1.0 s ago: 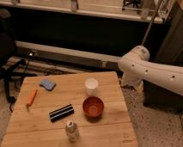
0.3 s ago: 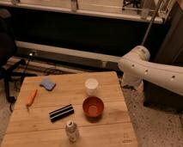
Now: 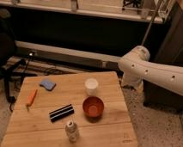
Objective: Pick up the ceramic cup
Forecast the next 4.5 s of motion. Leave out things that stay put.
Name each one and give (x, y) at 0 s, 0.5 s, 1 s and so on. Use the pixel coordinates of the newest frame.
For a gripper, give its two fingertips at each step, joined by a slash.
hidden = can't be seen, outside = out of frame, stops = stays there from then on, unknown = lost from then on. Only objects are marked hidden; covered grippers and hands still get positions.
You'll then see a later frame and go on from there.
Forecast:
white ceramic cup: (92, 87) (92, 87) (92, 87) (92, 87) (92, 87) (92, 87) (92, 87) (93, 86) (92, 85) (91, 82)
robot's right gripper: (137, 90)/(119, 84) (137, 90)/(120, 84) (137, 90)/(120, 84) (126, 83)/(109, 78) (115, 81)/(99, 77) (109, 85)/(93, 83) (103, 86)/(88, 84) (100, 86)/(91, 85) (95, 85)/(94, 85) (95, 81)/(94, 81)

